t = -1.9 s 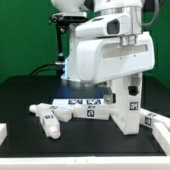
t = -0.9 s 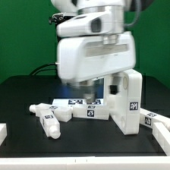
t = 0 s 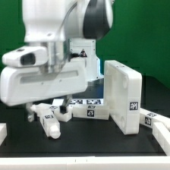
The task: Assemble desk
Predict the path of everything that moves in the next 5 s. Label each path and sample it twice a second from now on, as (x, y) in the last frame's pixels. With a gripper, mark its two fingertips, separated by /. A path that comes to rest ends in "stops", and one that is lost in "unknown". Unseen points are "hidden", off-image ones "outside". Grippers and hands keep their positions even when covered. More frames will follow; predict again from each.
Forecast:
white desk leg: (49, 123) (49, 123) (49, 123) (40, 121) (21, 110) (14, 114) (13, 115) stops
gripper: (38, 117)/(63, 111) (36, 122)/(62, 116) (38, 129)/(60, 124) (35, 125)/(46, 122) (13, 110)/(25, 108) (9, 117)/(20, 116) (5, 117)/(20, 115) (8, 86)/(37, 82) (12, 90)/(40, 86) (28, 98)/(55, 95) (33, 100)/(61, 97)

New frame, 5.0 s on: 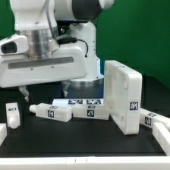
gripper: (33, 100)/(61, 97) (40, 97)/(69, 96) (58, 88)/(87, 86) (64, 76)/(93, 73) (78, 71)/(107, 67) (80, 72)/(109, 68) (85, 77)/(114, 75) (97, 83)/(118, 84) (104, 86)/(121, 90) (111, 90)/(125, 96) (104, 93)/(117, 101)

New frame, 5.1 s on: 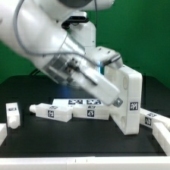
white desk top: (123, 96) (123, 96) (123, 96) (123, 95) (122, 90) (115, 85) (113, 86) (121, 91) (138, 102) (117, 116) (115, 119)
white desk leg: (89, 112) (89, 112) (89, 112) (88, 112) (84, 113) (84, 113) (84, 113) (84, 113) (84, 113) (84, 113) hidden
gripper: (107, 96)/(118, 106) (121, 104)/(131, 119) (123, 105)/(133, 119) (131, 107)/(139, 119) (134, 113)/(135, 114) (120, 100)/(121, 101) (123, 100)/(124, 101) (141, 96)/(142, 96) outside (168, 110)/outside (166, 113)/(168, 113)

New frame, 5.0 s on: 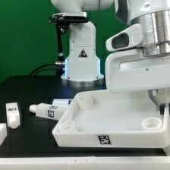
white desk top: (115, 119) (113, 129) (111, 132) (110, 135) (113, 137) (115, 139) stops
gripper: (166, 113)/(168, 113) outside (157, 123)/(160, 123) (155, 129)/(158, 129) (161, 134)/(163, 134) (154, 134)/(168, 133) (151, 109)/outside (148, 107)/outside (155, 107)/outside (151, 110)/outside (158, 110)/outside

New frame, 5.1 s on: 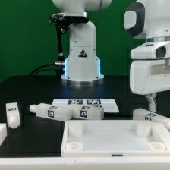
white desk leg: (152, 120) (152, 120) (149, 116) (146, 112) (142, 108) (143, 108) (138, 108) (132, 108) (131, 108) (132, 109) (131, 110)
gripper: (158, 110)/outside (151, 111)/(168, 106) (142, 119)/(160, 114) (145, 120)/(156, 117) (135, 109)/(139, 106) (134, 110)/(135, 107) (136, 111)/(132, 108) (136, 110)/(128, 108) (141, 110)/(130, 109) (138, 111)/(128, 109) (146, 103)/(123, 99)

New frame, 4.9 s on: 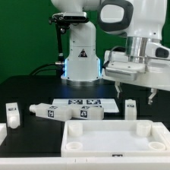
gripper: (147, 104)/(124, 100) (149, 104)/(132, 98) (143, 104)/(137, 99) (136, 104)/(145, 100) (127, 105)/(149, 104) (126, 105)/(150, 105) (120, 105)/(145, 107) (119, 104)/(145, 104) (115, 102)/(140, 102) (120, 104)/(144, 106) (121, 108)/(144, 110)

